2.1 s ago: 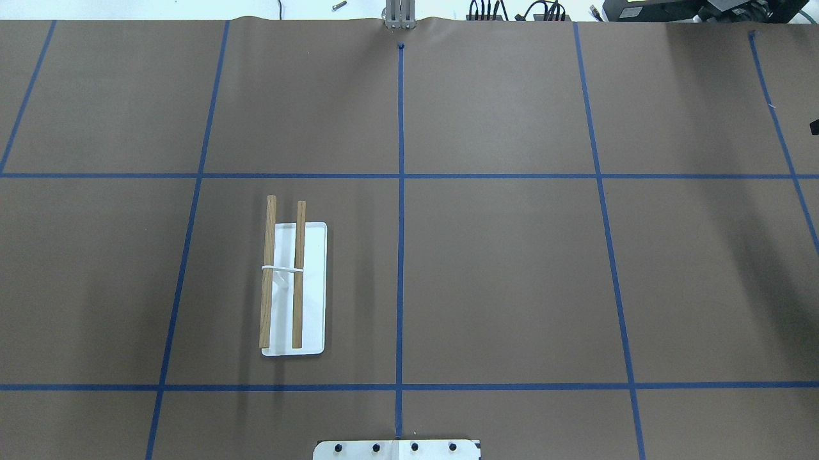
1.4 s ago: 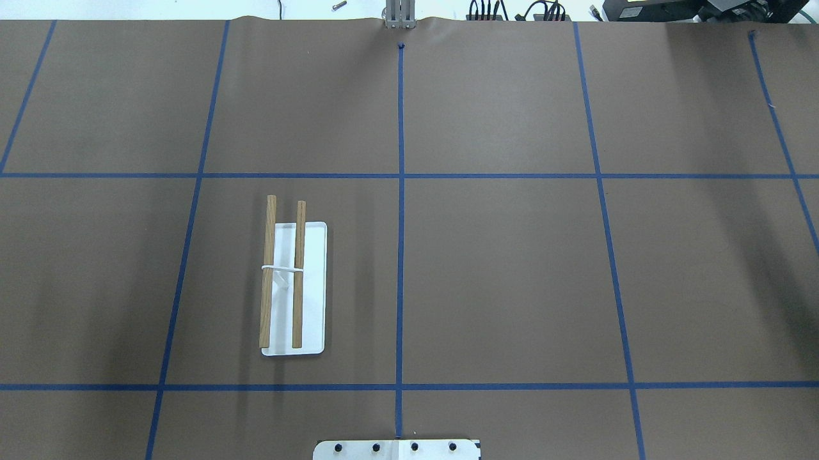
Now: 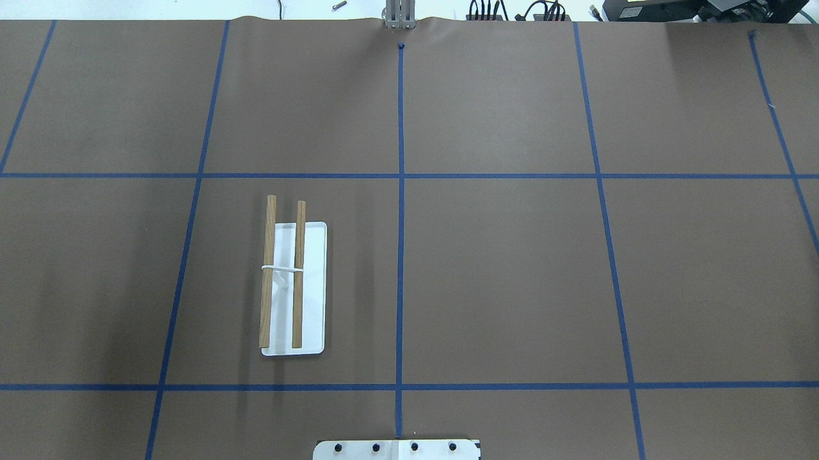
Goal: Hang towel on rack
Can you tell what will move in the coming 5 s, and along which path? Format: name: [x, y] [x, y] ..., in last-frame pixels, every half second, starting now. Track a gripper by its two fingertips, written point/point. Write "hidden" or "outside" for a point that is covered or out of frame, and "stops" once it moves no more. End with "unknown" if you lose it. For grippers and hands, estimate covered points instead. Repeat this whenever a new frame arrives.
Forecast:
blue towel: hidden hidden hidden hidden hidden hidden [751, 157] [652, 94] [580, 78] [508, 63] [458, 67]
robot's left gripper: outside outside outside outside outside outside outside/[39, 53] [112, 61]/[152, 37] [193, 70]/[228, 29] [266, 101]/[285, 41] [300, 109]/[305, 45]
robot's right gripper: outside outside outside outside outside outside [802, 78]/[804, 79] [662, 29]/[665, 30] [568, 4]/[571, 6] outside [473, 3]/[476, 4]

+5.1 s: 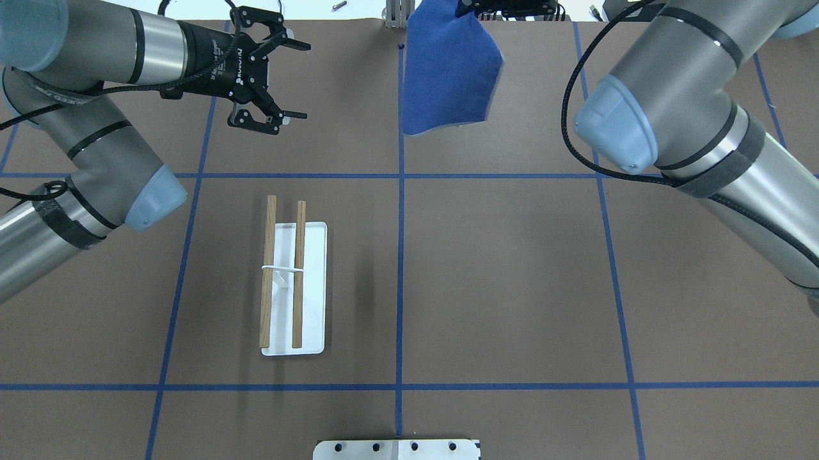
blue towel: [448, 68] [409, 64] [388, 68] [380, 76] [378, 78] [381, 85] [386, 105] [373, 133] [352, 147] [330, 157] [318, 166]
robot's left gripper: [305, 114]/[309, 51] [329, 140]/[331, 78] [341, 151]/[342, 88] [345, 151]/[344, 88] [348, 151]/[347, 93] [352, 136]/[352, 130] [351, 122]/[351, 121] [351, 113]/[351, 111] [327, 125]/[328, 124] [313, 127]/[313, 127] [294, 122]/[295, 122]
robot's right gripper: [461, 4]/[464, 6] [409, 0]/[412, 1] [388, 5]/[391, 7] [382, 27]/[385, 28] [377, 25]/[381, 27] [379, 25]/[382, 26] [383, 25]/[421, 45] [395, 28]/[457, 60] [411, 34]/[471, 63] [462, 21]/[520, 44] [494, 8]/[550, 31]

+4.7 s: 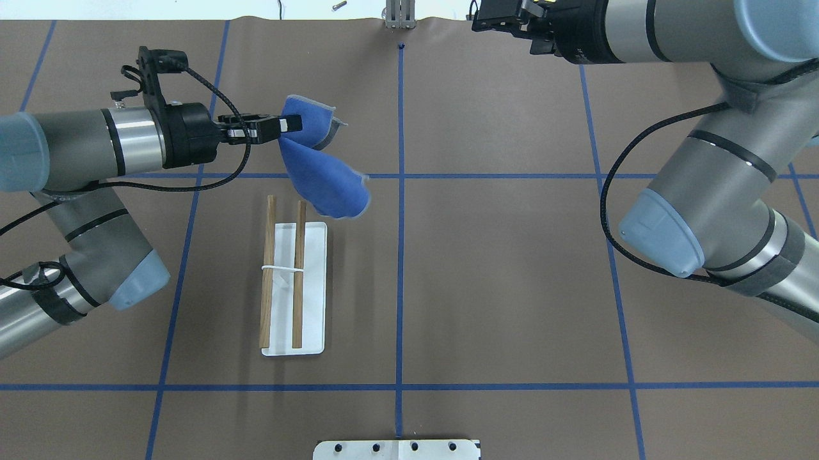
blue towel: [321, 161] [317, 168] [334, 203] [337, 269] [307, 277] [282, 278] [274, 276] [270, 276] [282, 278] stops
robot's left gripper: [303, 123]/[303, 123] [299, 125]/[299, 125] [333, 163]/[333, 163] [335, 235]/[335, 235] [271, 260]/[271, 261] [248, 246]/[249, 246] [233, 244]/[234, 244] [206, 235]/[213, 238] [182, 224]/[198, 228] [129, 170]/[153, 167] [60, 109]/[101, 109]
robot's right gripper: [476, 15]/[533, 38] [509, 6]/[564, 30] [575, 13]/[627, 35] [658, 31]/[708, 49] [688, 49]/[740, 60] [687, 44]/[739, 55] [687, 44]/[739, 55] [686, 44]/[738, 55] [686, 44]/[738, 55] [698, 39]/[750, 51] [738, 39]/[792, 48]

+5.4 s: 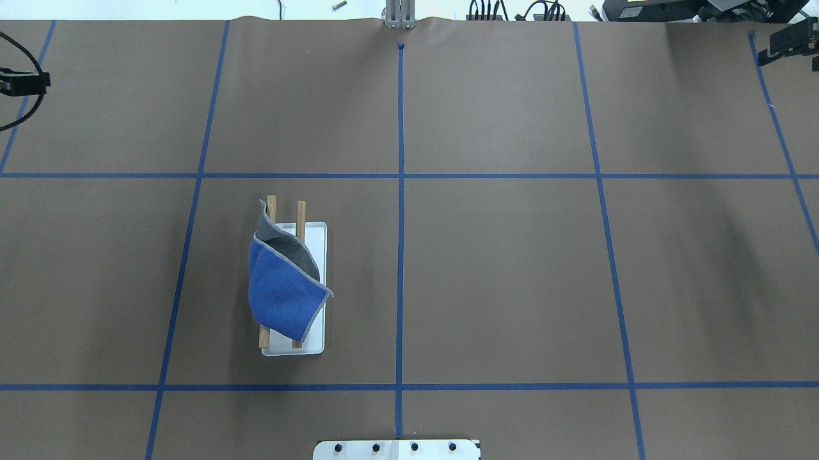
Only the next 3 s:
robot's left gripper: [1, 75]/[56, 85] outside/[14, 88] outside/[1, 108] outside outside outside outside
robot's right gripper: [784, 55]/outside outside outside outside outside outside [818, 118]/outside

